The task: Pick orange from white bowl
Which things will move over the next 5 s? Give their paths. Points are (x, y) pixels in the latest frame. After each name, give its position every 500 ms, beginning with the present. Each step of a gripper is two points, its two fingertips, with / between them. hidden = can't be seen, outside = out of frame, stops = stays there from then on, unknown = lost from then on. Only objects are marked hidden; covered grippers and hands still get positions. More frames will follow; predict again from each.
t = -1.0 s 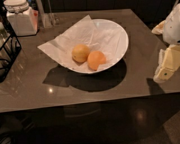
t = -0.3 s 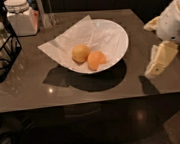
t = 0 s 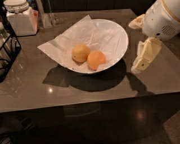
robot gripper: (134, 71)/(129, 26) (118, 69)/(112, 26) (116, 69)/(112, 27) (109, 63)/(109, 29) (104, 59)/(105, 31) (100, 57)/(102, 34) (98, 59)/(99, 38) (96, 63)/(98, 42) (94, 67)/(96, 47) (93, 68)/(95, 49) (92, 69)/(94, 51)

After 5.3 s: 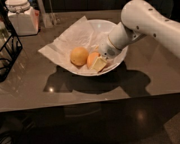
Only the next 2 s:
bright orange: (96, 62) (95, 62) (94, 58) (94, 52) (94, 46)
yellowish orange: (79, 56) (78, 56) (77, 56) (76, 56) (75, 56)
white bowl with paper liner: (92, 48) (91, 48) (90, 48) (88, 49) (87, 49)
robot gripper: (92, 70)/(93, 52) (91, 70)/(93, 52) (91, 68)/(92, 49) (93, 63)/(92, 44) (94, 59)/(92, 39)

